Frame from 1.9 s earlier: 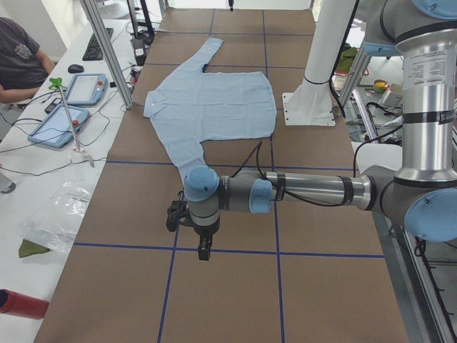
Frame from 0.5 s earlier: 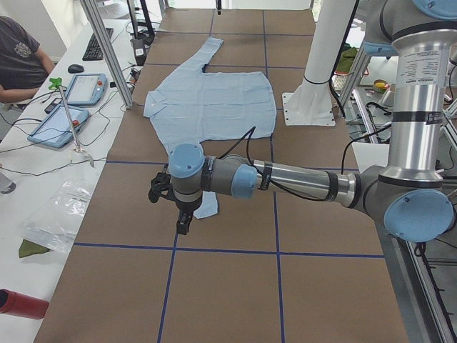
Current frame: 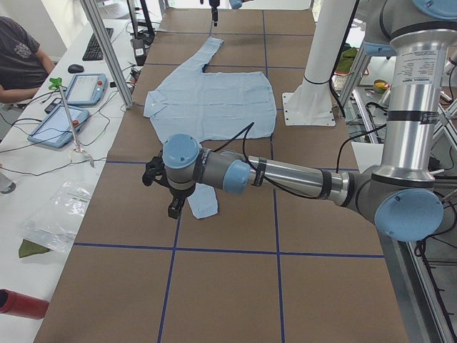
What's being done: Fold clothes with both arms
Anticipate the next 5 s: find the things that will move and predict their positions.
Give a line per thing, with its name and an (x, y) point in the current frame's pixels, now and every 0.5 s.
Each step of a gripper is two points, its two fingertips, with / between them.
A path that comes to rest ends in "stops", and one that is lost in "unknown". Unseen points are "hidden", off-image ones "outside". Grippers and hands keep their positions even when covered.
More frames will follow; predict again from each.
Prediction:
robot's right gripper: (215, 25)/(214, 19) (215, 33)/(214, 28) (217, 38)/(216, 33) (220, 40)/(218, 35) (221, 42)/(220, 38) (221, 43)/(220, 40) (220, 42)/(220, 38) (221, 42)/(220, 38) (220, 41)/(220, 39) (219, 39)/(219, 38) (217, 37)/(217, 37)

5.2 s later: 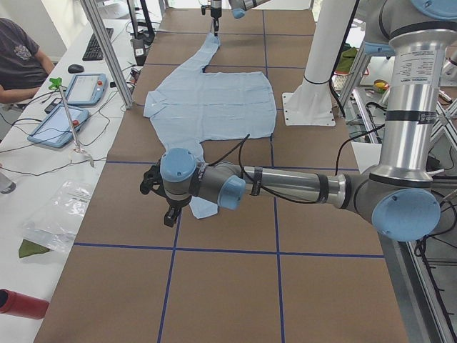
robot's left gripper: (174, 221)/(185, 198) (174, 222)/(185, 199) (174, 223)/(186, 200) (176, 227)/(187, 204) (177, 233)/(187, 210) (177, 237)/(188, 213) (175, 236)/(186, 212) (170, 234)/(179, 210) (182, 223)/(185, 201) (203, 217)/(203, 197) (213, 215)/(211, 198)
robot's right gripper: (216, 36)/(216, 36) (211, 32)/(211, 32) (199, 37)/(199, 37) (189, 47)/(189, 47) (191, 73)/(191, 73) (195, 101)/(195, 101) (204, 117)/(202, 113) (203, 111)/(199, 101) (206, 85)/(203, 75) (212, 62)/(210, 53) (216, 57)/(213, 47)

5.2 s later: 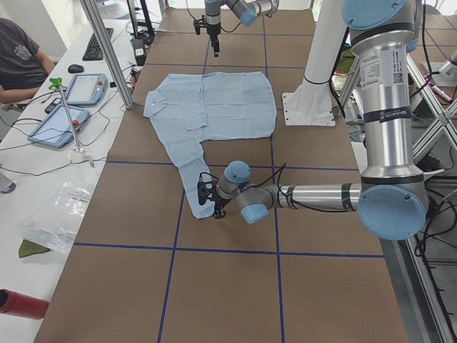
robot's left gripper: (214, 216)/(212, 200) (215, 215)/(213, 204) (216, 215)/(214, 204) (216, 215)/(215, 205) (217, 215)/(216, 206) (216, 213)/(216, 207) (216, 208)/(216, 207) (215, 185)/(215, 185) (199, 139)/(199, 139) (184, 95)/(184, 95) (176, 61)/(176, 60)
robot's right gripper: (216, 57)/(213, 47) (216, 57)/(213, 47) (217, 57)/(214, 48) (217, 58)/(214, 48) (217, 58)/(214, 48) (217, 57)/(214, 48) (217, 56)/(214, 47) (218, 52)/(216, 43) (222, 47)/(219, 38) (227, 42)/(224, 34) (227, 41)/(224, 32)

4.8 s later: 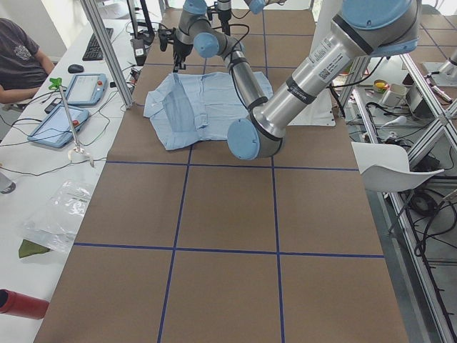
robot's left gripper: (175, 74)/(175, 73) (184, 58)/(184, 58) (195, 72)/(195, 71) (208, 79)/(208, 79) (213, 86)/(214, 78) (211, 88)/(214, 75) (204, 89)/(207, 76) (203, 93)/(205, 80) (204, 90)/(207, 76) (204, 84)/(207, 70) (202, 80)/(205, 66)

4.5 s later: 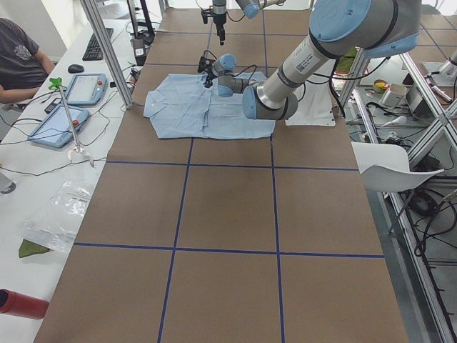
robot's left gripper: (204, 84)/(208, 70) (202, 80)/(205, 66) (207, 93)/(209, 78) (219, 108)/(223, 94) (227, 113)/(231, 97) stops
robot's right gripper: (222, 45)/(219, 36) (221, 43)/(219, 35) (227, 46)/(224, 38) (242, 64)/(240, 57) (253, 71)/(251, 63) (256, 75)/(254, 68) (258, 75)/(257, 71) stops

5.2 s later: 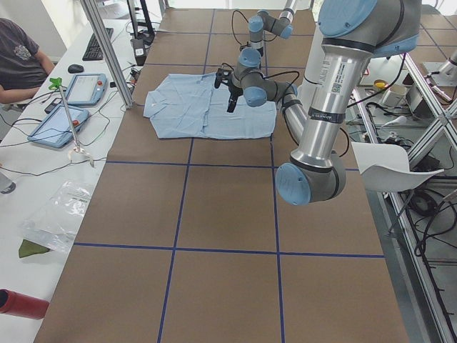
robot's left gripper: (228, 111)/(232, 96) (228, 112)/(232, 96) (231, 120)/(234, 105) (257, 128)/(254, 113) (277, 136)/(273, 124) (278, 135)/(274, 125) (275, 136)/(272, 128) (271, 136)/(268, 129) stops

